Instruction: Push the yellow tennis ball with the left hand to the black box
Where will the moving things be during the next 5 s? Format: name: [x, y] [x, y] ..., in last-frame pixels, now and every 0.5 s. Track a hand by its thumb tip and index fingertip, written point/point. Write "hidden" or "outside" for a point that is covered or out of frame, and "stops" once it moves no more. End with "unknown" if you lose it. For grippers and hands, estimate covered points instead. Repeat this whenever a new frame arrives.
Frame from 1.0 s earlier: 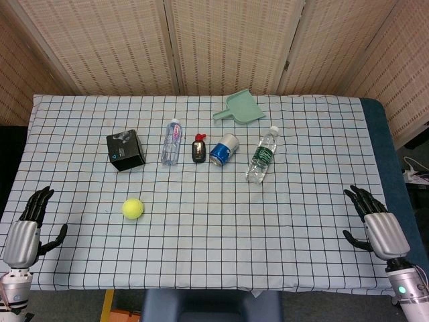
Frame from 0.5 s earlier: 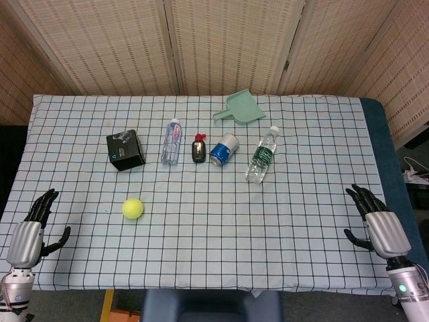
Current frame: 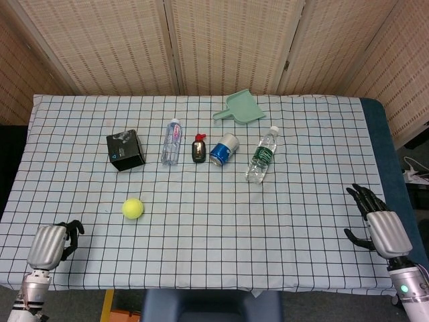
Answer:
yellow tennis ball: [133, 209] [133, 209] [133, 209] [133, 208] [133, 205] [132, 202] [132, 197] [133, 192] [133, 190] [132, 183] [132, 179]
left robot hand: [74, 229]/[82, 232] [108, 234]/[111, 245] [124, 228]/[126, 238] [131, 222]/[133, 233] [134, 217]/[135, 228] [135, 213]/[135, 223] [133, 210]/[133, 219] [136, 204]/[135, 214] [137, 199]/[137, 209] [134, 196]/[134, 204] [136, 191]/[135, 200]

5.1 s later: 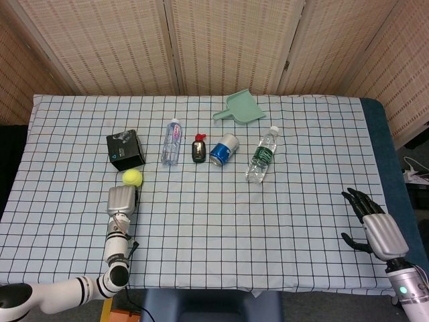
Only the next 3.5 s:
yellow tennis ball: [133, 178] [133, 173] [131, 168] [132, 160] [129, 154] stops
left robot hand: [137, 190]/[135, 199] [139, 184]/[138, 190] [140, 180]/[139, 172] [141, 187]/[142, 166] [144, 188]/[145, 163] [145, 190]/[148, 164] [141, 195]/[147, 169] [98, 213]/[106, 184]

